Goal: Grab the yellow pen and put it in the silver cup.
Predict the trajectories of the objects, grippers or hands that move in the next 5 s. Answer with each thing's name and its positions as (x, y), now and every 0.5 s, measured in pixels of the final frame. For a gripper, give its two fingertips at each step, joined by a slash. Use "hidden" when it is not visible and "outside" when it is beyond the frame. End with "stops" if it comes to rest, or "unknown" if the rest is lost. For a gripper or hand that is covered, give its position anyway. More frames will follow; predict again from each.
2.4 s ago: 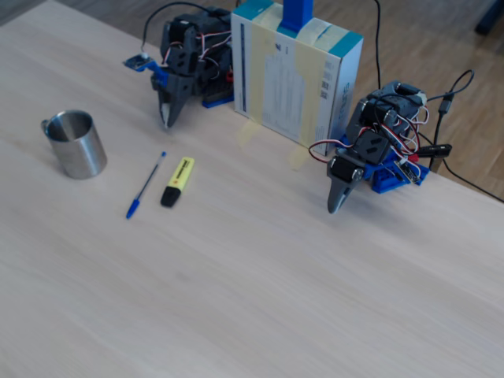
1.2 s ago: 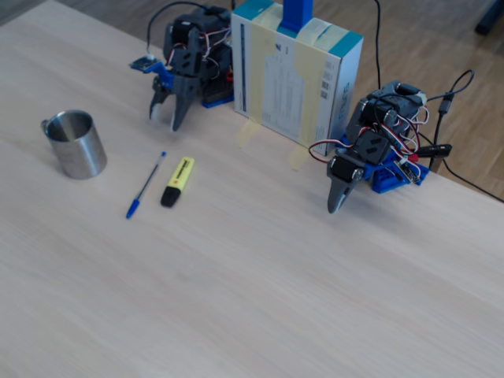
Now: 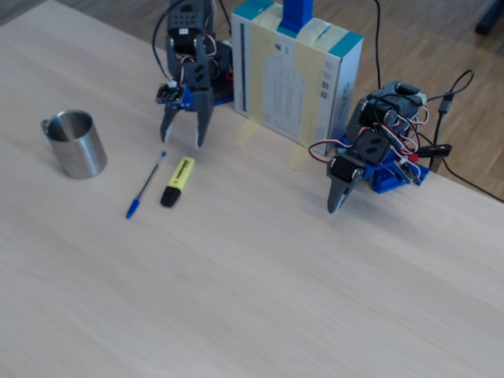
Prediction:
yellow highlighter with black cap: (177, 182) (177, 182) (176, 182) (175, 182) (175, 182) (177, 182) (180, 183) (182, 180) (182, 175) (183, 170) (162, 150)
gripper: (197, 151)/(179, 157) (199, 169)/(183, 177) (184, 182)/(166, 191) (184, 188)/(166, 196) (188, 189)/(171, 198) (194, 194)/(177, 203) (194, 195)/(177, 203) (192, 195)/(186, 198) (192, 195)/(186, 198) (191, 187)/(186, 189) (186, 165)/(179, 165)

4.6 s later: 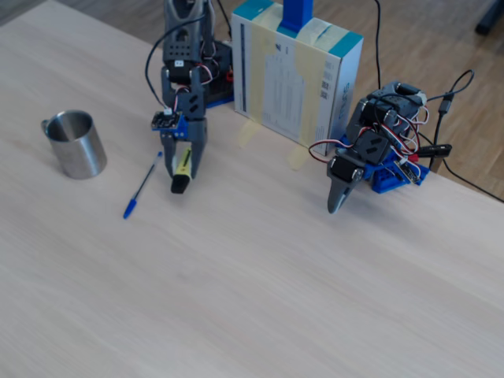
yellow highlighter with black cap: (183, 169) (157, 145) (131, 120) (106, 96) (79, 86) (63, 78) (53, 72) (50, 76) (52, 93) (53, 110) (56, 121)
gripper: (190, 183)/(185, 185) (184, 159)/(177, 158) (145, 126)/(137, 120) (104, 95)/(96, 86) (73, 85)/(66, 76) (50, 75)/(44, 65) (43, 71)/(37, 61) (41, 70)/(36, 59) (40, 89)/(35, 79) (43, 114)/(38, 105) (45, 120)/(39, 112)

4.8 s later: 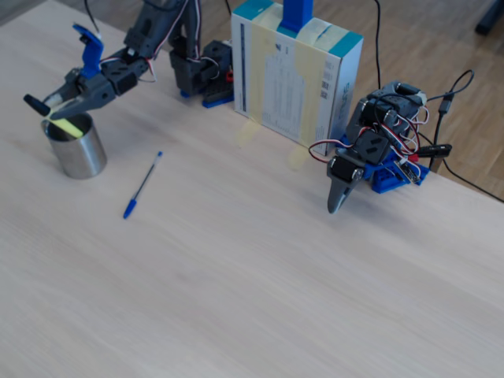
yellow highlighter with black cap: (54, 117) (60, 127) (62, 129) (63, 130) (68, 138) stops
gripper: (44, 117)/(38, 108) (50, 129)/(44, 121) (54, 131)/(48, 124) (56, 132)/(49, 125) (55, 132)/(46, 122) (53, 126)/(28, 96) (59, 102)/(37, 68) (83, 88)/(64, 53) (116, 122)/(89, 98) (151, 132)/(122, 125) (162, 129)/(135, 127)

